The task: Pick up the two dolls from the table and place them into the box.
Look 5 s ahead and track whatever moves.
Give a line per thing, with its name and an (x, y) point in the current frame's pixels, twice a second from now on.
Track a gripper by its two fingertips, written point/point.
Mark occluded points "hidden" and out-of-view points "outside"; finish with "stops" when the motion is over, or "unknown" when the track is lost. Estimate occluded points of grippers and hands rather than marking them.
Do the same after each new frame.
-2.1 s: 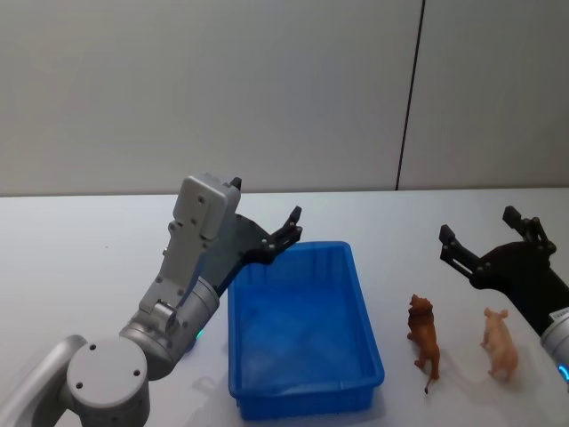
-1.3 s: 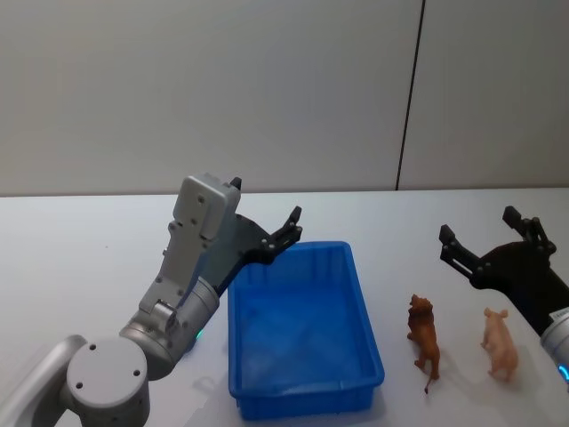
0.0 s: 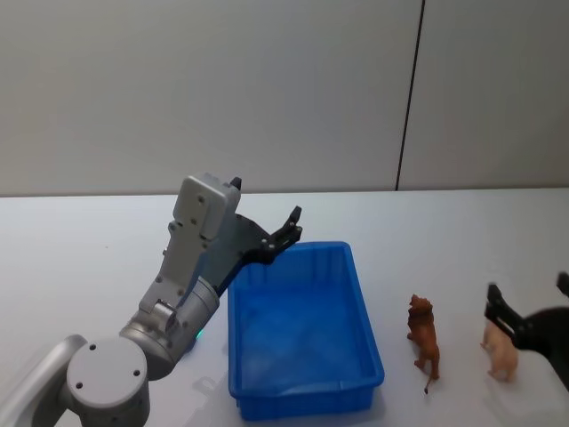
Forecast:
pink toy pig: (500, 345) (500, 345) (500, 345) (498, 343) (494, 341) (494, 341) (493, 338) (487, 330) (491, 333) stops
robot's right gripper: (491, 291)/(557, 280) (517, 339)/outside (484, 338)/(543, 328) (470, 345)/(526, 335) (477, 349)/(517, 342) (479, 351)/(515, 345) (477, 351)/(513, 345) (465, 347)/(501, 343) (463, 342)/(498, 338) (463, 343)/(498, 340) (456, 345)/(506, 340)

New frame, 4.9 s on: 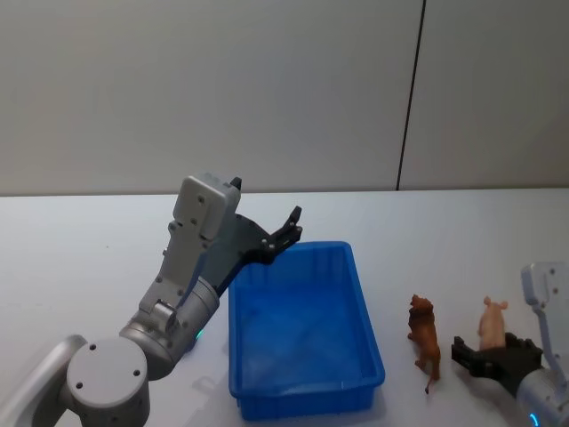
pink toy pig: (493, 334) (493, 334) (488, 333) (496, 311) (497, 270) (459, 229) (396, 229) (333, 301) (281, 347) (264, 355) (264, 355)
robot's right gripper: (458, 344)/(504, 340) (459, 345)/(503, 340) (471, 344)/(492, 342) (476, 331)/(497, 329) (482, 284)/(504, 281) (444, 243)/(466, 238) (376, 247)/(397, 239) (334, 288)/(356, 278) (308, 316)/(352, 293) (328, 275)/(380, 252) (392, 240)/(448, 226)

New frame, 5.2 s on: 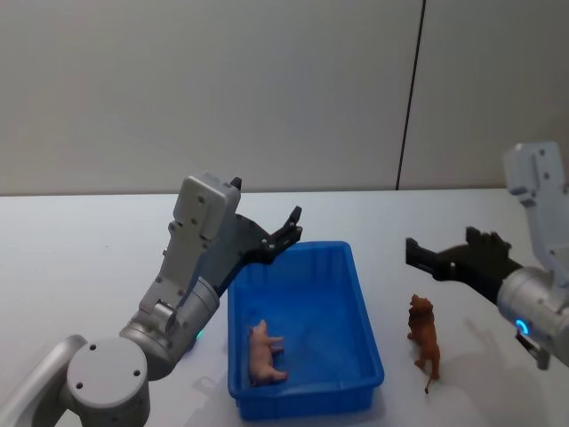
brown toy lion: (424, 338) (424, 338) (424, 338) (424, 338) (424, 338) (419, 336) (414, 335) (411, 326) (410, 289) (409, 252) (375, 247)
robot's right gripper: (411, 247)/(467, 236) (428, 292)/(482, 282) (424, 326)/(477, 315) (405, 345)/(455, 332) (391, 356)/(441, 342) (387, 350)/(431, 337) (396, 345)/(418, 338) (403, 337)/(421, 332) (421, 297)/(440, 292) (409, 251)/(429, 245) (364, 248)/(383, 240)

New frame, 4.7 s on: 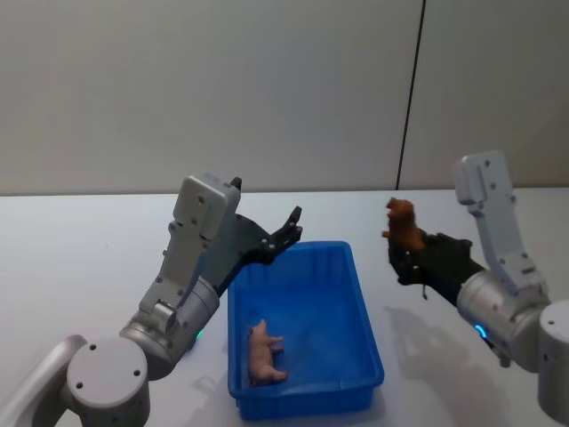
brown toy lion: (408, 238) (353, 254) (315, 316) (301, 345) stops
robot's left gripper: (239, 180)/(295, 208) (239, 180)/(295, 208) (239, 180)/(295, 208) (239, 180)/(295, 208) (239, 180)/(295, 208) (237, 182)/(294, 211) (198, 207)/(254, 231) (142, 262)/(198, 279) (130, 298)/(183, 313) (134, 304)/(184, 319) (144, 305)/(191, 320)
robot's right gripper: (394, 245)/(414, 238) (341, 259)/(359, 250) (291, 292)/(321, 275) (278, 301)/(324, 275) (333, 272)/(381, 250) (408, 249)/(461, 235) (488, 236)/(547, 232) (531, 232)/outside (544, 232)/outside (548, 232)/outside (549, 232)/outside

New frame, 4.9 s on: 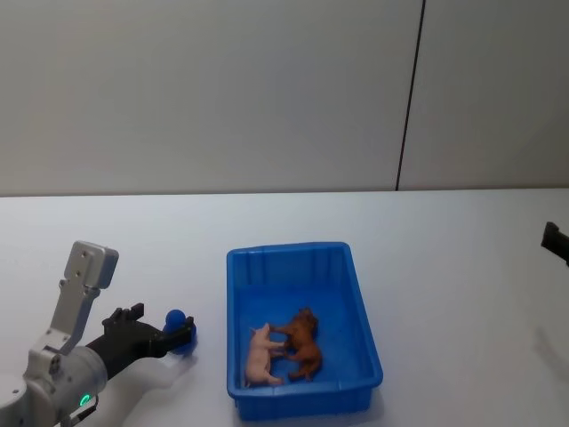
small blue toy figure: (179, 333) (177, 331) (176, 330) (171, 327) (168, 320) (161, 291) (157, 255) (190, 249) (245, 262) (282, 295) (273, 309)
robot's left gripper: (141, 305)/(188, 320) (154, 311)/(199, 326) (152, 318)/(196, 333) (156, 321)/(189, 332) (157, 320)/(187, 330) (151, 285)/(178, 294) (149, 251)/(172, 258) (187, 246)/(204, 253) (248, 260)/(259, 268) (285, 263)/(310, 284) (264, 239)/(303, 266)

